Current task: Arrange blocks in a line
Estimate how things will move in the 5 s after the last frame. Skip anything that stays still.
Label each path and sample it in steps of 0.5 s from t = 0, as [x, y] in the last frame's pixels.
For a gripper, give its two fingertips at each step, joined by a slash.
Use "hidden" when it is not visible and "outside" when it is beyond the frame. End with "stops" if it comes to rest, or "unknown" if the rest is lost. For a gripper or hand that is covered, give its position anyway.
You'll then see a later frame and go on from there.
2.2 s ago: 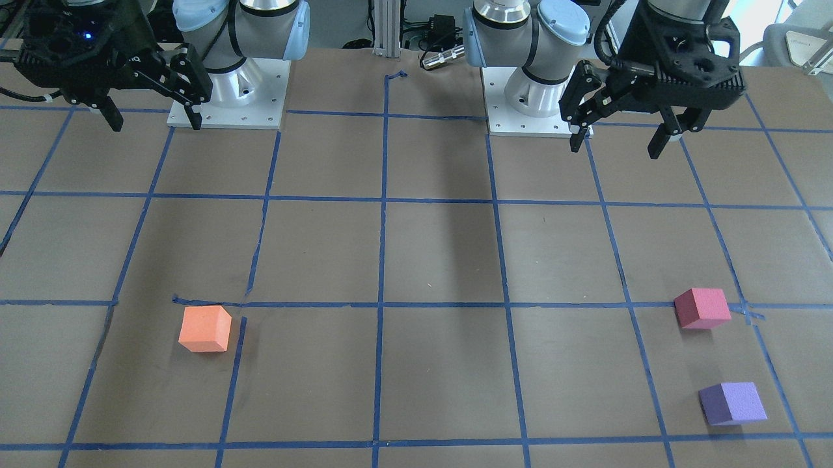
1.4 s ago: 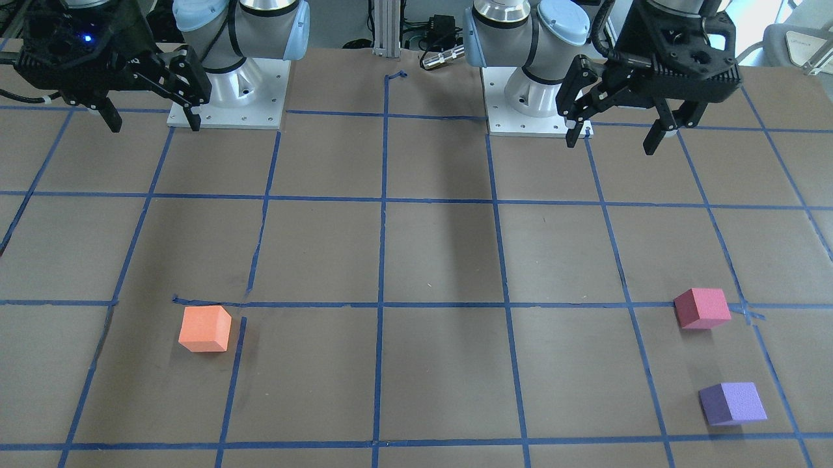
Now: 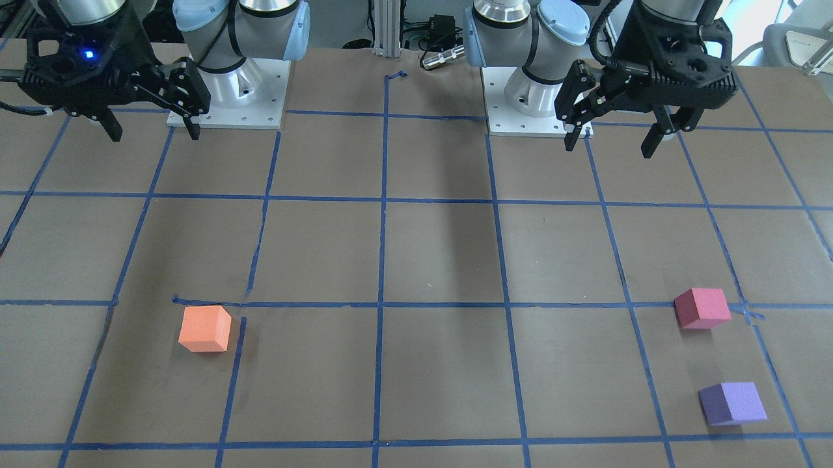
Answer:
orange block: [204, 329] [204, 329] [204, 329] [204, 329] [204, 329] [204, 329] [210, 332] [221, 337] [262, 343] [325, 349] [388, 356]
robot's right gripper: [195, 137]/[123, 138] [203, 160]/[133, 162] [205, 236]/[140, 238] [214, 295]/[155, 297] [222, 319]/[168, 320] [227, 328]/[174, 328] [223, 331]/[185, 331] [219, 334]/[187, 334] [297, 344]/[264, 344] [383, 358]/[351, 358] [426, 359]/[396, 358]

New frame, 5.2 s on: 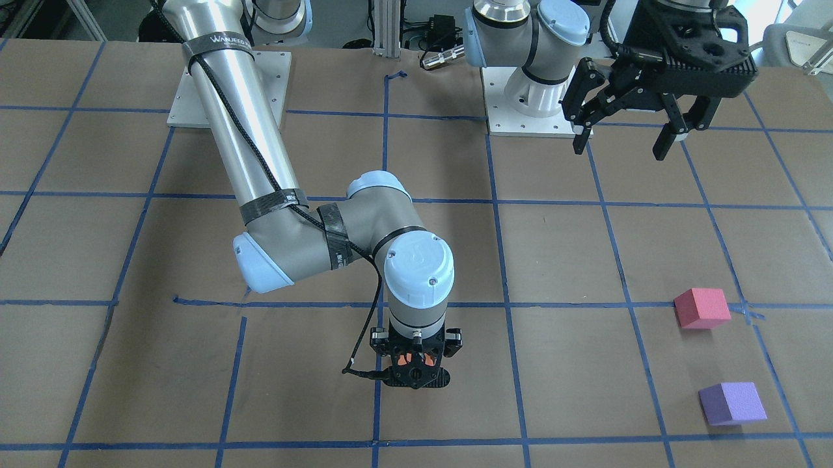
orange block: [416, 359] [416, 359] [416, 359] [416, 359] [416, 359] [416, 359] [416, 359] [429, 360] [442, 361] [455, 363] [588, 353]
robot's left gripper: [653, 157]/[580, 151] [648, 158]/[576, 153] [645, 161]/[574, 156] [634, 163]/[566, 156] [591, 211]/[526, 212] [495, 298]/[437, 301] [447, 342]/[394, 342] [441, 362]/[390, 361] [439, 372]/[397, 371] [497, 381]/[469, 385] [652, 369]/[631, 379]
robot's right gripper: [431, 358]/[400, 357] [444, 353]/[394, 349] [430, 328]/[373, 325] [356, 270]/[290, 272] [271, 215]/[203, 217] [262, 210]/[194, 211] [235, 206]/[164, 202] [228, 171]/[158, 167] [221, 166]/[151, 164] [211, 166]/[140, 165] [217, 162]/[147, 163]

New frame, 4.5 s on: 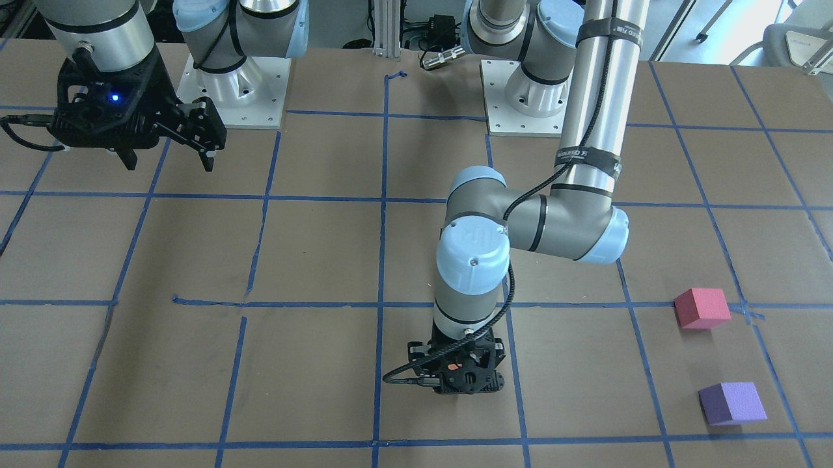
orange block: [456, 363] [598, 353] [729, 343] [736, 346] [742, 349] [739, 350] [729, 351] [719, 352] stops
robot's left gripper: [507, 381]/[480, 385] [661, 367]/[640, 378] [755, 353]/[737, 363] [771, 351]/[749, 357] [766, 363]/[744, 366] [752, 369]/[730, 369] [735, 368]/[714, 368] [734, 367]/[713, 367] [731, 366]/[710, 366] [731, 362]/[708, 362] [733, 356]/[702, 357]
robot's right gripper: [212, 166]/[141, 165] [218, 162]/[148, 163] [229, 161]/[160, 163] stops

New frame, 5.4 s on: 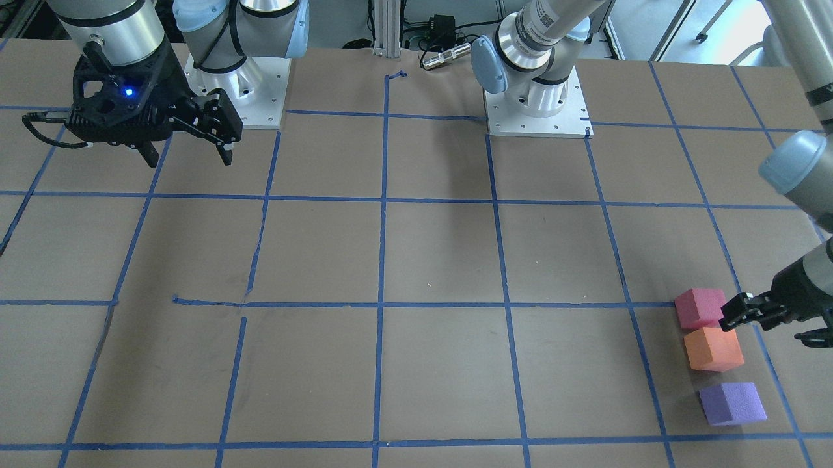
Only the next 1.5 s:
robot's left gripper: [758, 326]/[722, 327] [785, 219]/[740, 220] [691, 156]/[637, 156] [625, 150]/[566, 151]

